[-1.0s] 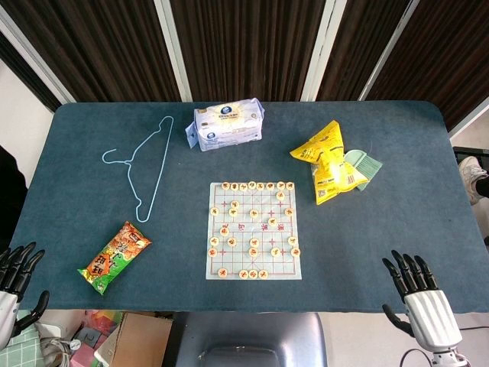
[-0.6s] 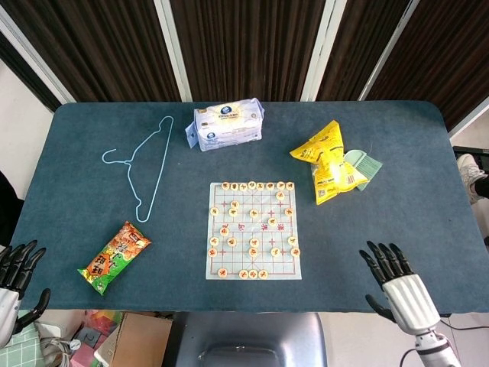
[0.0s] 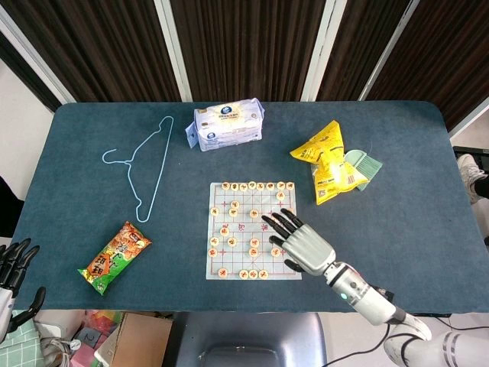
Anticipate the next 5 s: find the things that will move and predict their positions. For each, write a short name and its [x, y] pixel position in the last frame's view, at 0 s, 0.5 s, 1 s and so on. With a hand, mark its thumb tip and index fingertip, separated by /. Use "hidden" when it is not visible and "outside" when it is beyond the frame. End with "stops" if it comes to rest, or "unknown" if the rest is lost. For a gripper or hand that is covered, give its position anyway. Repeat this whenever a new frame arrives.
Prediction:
round wooden xiangqi piece: [253, 252] [253, 252] [253, 252] [253, 252] [253, 252] [252, 246] [251, 233] [258, 211] [254, 213] stops
left robot hand: [42, 288]/[38, 247] [40, 289]/[36, 248] [40, 289]/[35, 248] [39, 288]/[33, 247] [38, 288]/[32, 247] [36, 288]/[30, 246] [34, 288]/[28, 247] stops
right robot hand: [286, 261]/[270, 239] [270, 260]/[255, 241] [261, 259]/[247, 243] [257, 258]/[244, 243] [256, 257]/[243, 243] [255, 252]/[243, 237] [253, 239]/[244, 222] [259, 216]/[253, 199] [255, 219]/[248, 200] [255, 218]/[247, 200] [295, 237]/[290, 208]

